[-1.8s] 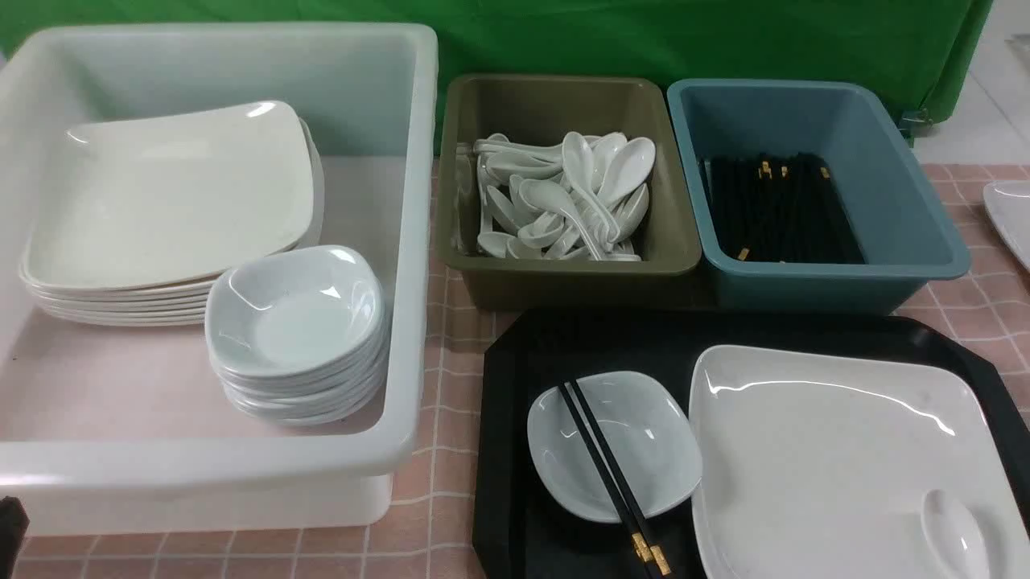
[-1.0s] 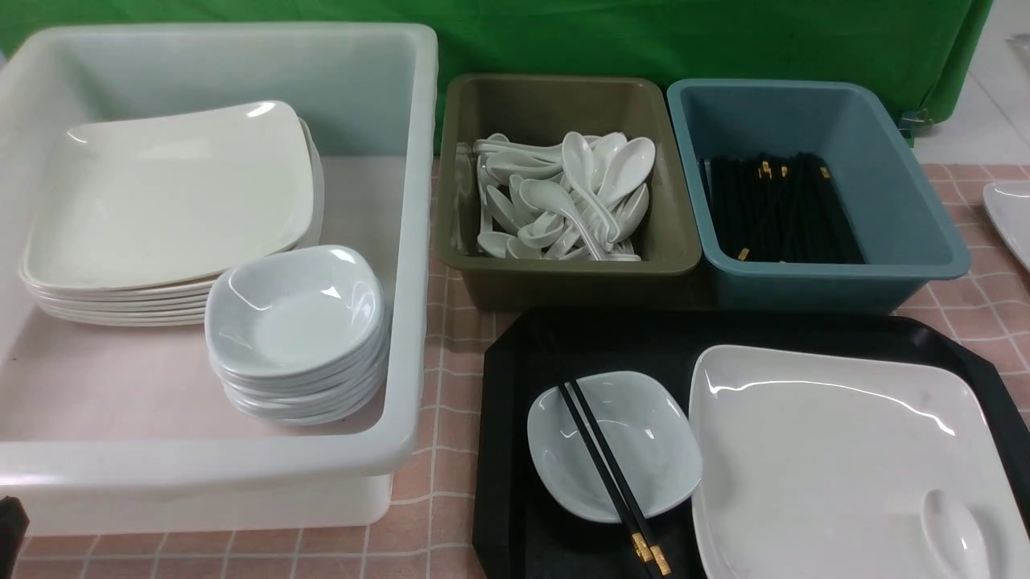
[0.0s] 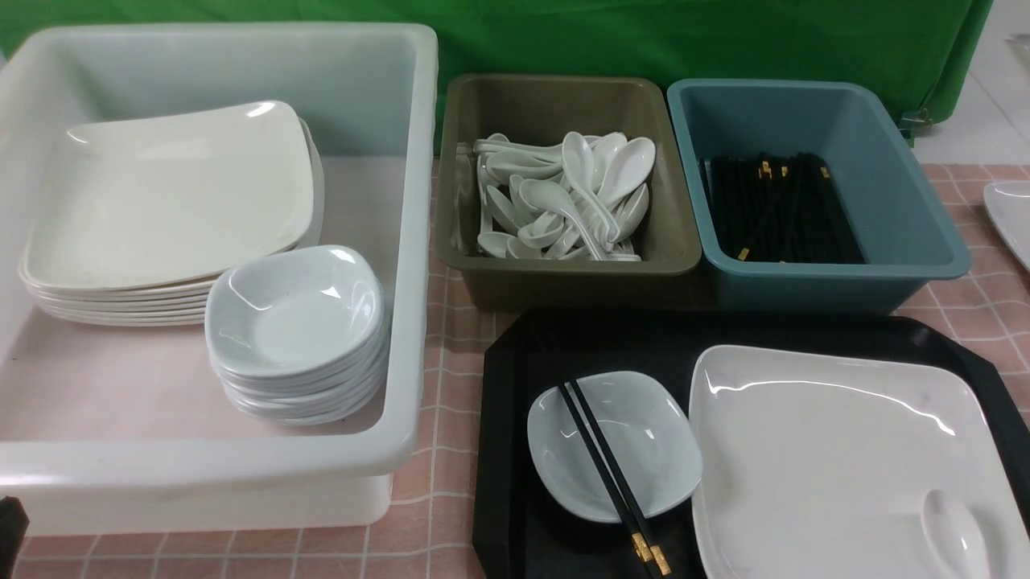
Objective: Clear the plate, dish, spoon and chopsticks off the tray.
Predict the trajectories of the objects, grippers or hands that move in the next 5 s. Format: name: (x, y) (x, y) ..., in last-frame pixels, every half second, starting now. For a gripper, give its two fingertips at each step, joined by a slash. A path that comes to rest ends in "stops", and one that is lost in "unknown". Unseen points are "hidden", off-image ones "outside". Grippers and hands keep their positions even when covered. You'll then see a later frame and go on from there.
white soup spoon: (961, 548) (961, 548) (961, 548) (945, 546) (862, 400) (686, 170) (596, 133) (587, 172) stops
robot's left gripper: outside/(1, 517) outside/(1, 517) outside/(1, 517) outside/(1, 517) outside/(1, 517) outside/(1, 517) outside/(1, 517) outside (11, 477)/(11, 475) outside (266, 239)/(266, 239)
robot's right gripper: outside outside outside outside (893, 495)/(922, 495) (625, 76)/(649, 78) (594, 107)/(632, 108) (877, 128)/(881, 126) outside outside outside

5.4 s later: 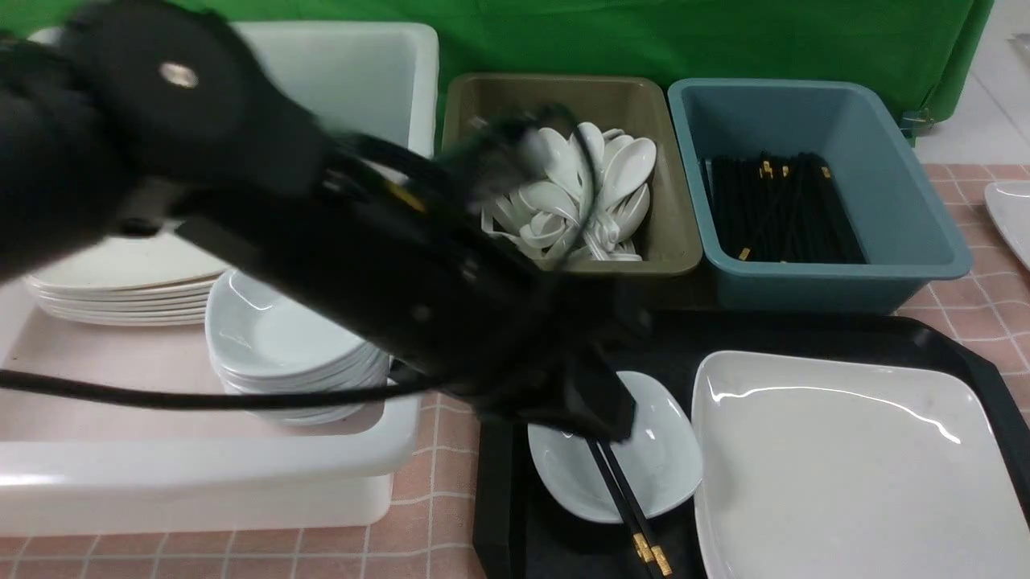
pair of black chopsticks with gold bands: (607, 460) (607, 460) (607, 460) (607, 460) (610, 461) (649, 399) (733, 248) (769, 160) (782, 101) (765, 181) (771, 206)
robot's left gripper: (614, 423)/(615, 423) (619, 481)/(653, 485) (604, 469)/(670, 469) (575, 455)/(633, 456) (593, 464)/(644, 460) (636, 433)/(645, 433) (739, 215)/(749, 213) (790, 122)/(798, 116) (764, 52)/(770, 47) (764, 127)/(783, 115) (713, 125)/(782, 101)

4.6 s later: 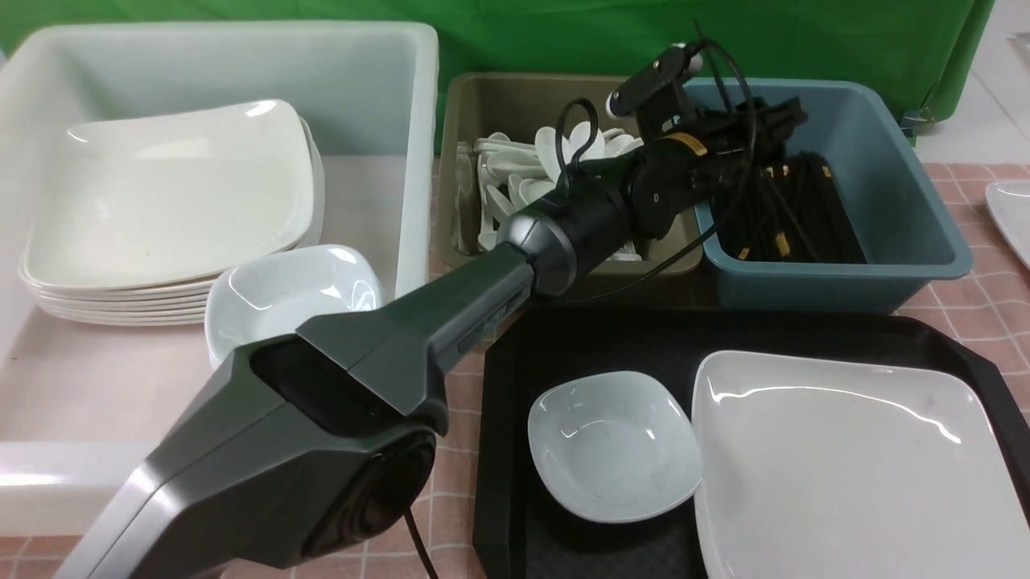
pair of black chopsticks with gold bands: (761, 199) (773, 208) stops
small white dish: (615, 445) (615, 445) (615, 445) (615, 445) (615, 445) (612, 445) (583, 436) (478, 386) (373, 336) (290, 297) (292, 301)
robot's left gripper: (756, 144)/(787, 126) (712, 101)/(782, 78) outside (541, 349)/(545, 350) (604, 473)/(646, 538) (623, 483)/(653, 556) (640, 503)/(642, 509) (584, 168)/(586, 171) (281, 235)/(282, 237) (283, 337)/(296, 367) (257, 301)/(297, 336)

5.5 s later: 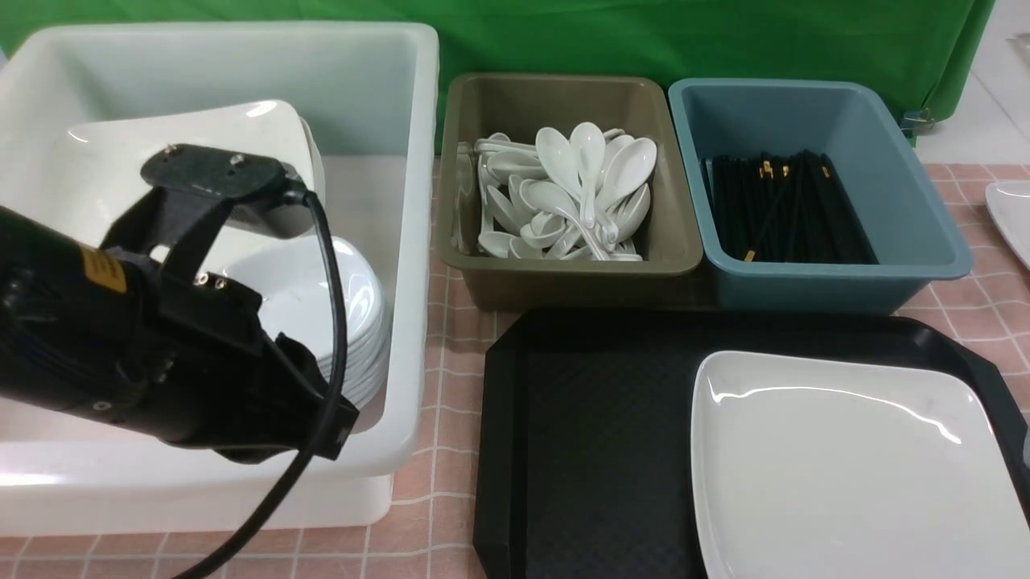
large white square plate: (859, 484) (859, 484) (859, 484) (859, 484) (843, 478) (830, 473) (818, 462) (813, 398) (816, 254) (550, 107) (182, 35)
robot's left gripper: (334, 420)/(334, 420) (368, 429)/(368, 429) (553, 539)/(607, 563) (570, 492)/(633, 521) (567, 492)/(621, 519) (567, 492)/(621, 518) (535, 429)/(583, 459) (476, 352)/(483, 357) (236, 179)/(240, 181) outside outside
robot's right gripper: outside outside outside outside outside outside (937, 577)/outside (991, 523)/(1000, 527) outside (774, 125)/(779, 132) (317, 67)/(324, 73)

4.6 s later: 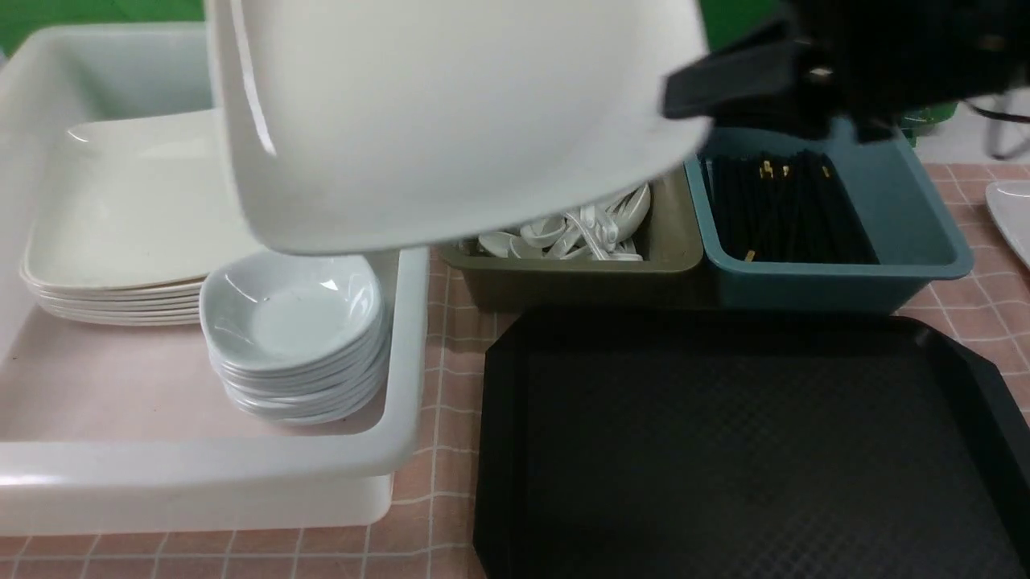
large white square plate: (460, 77) (113, 24) (124, 78) (158, 158) (158, 196) stops
robot's right gripper: (642, 83)/(648, 89) (290, 79)/(297, 85) (263, 126)/(271, 131) (254, 134)/(276, 146) (268, 122)/(320, 139) (403, 22)/(417, 22) outside outside outside outside outside

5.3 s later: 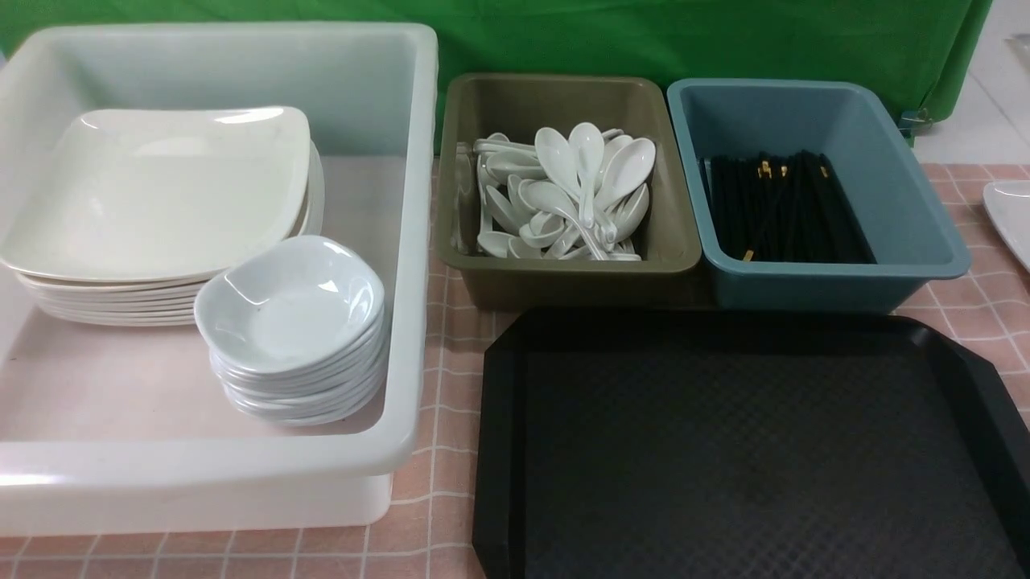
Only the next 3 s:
robot's left gripper: outside (50, 317)/(54, 317) outside outside (20, 517)/(25, 517) stops

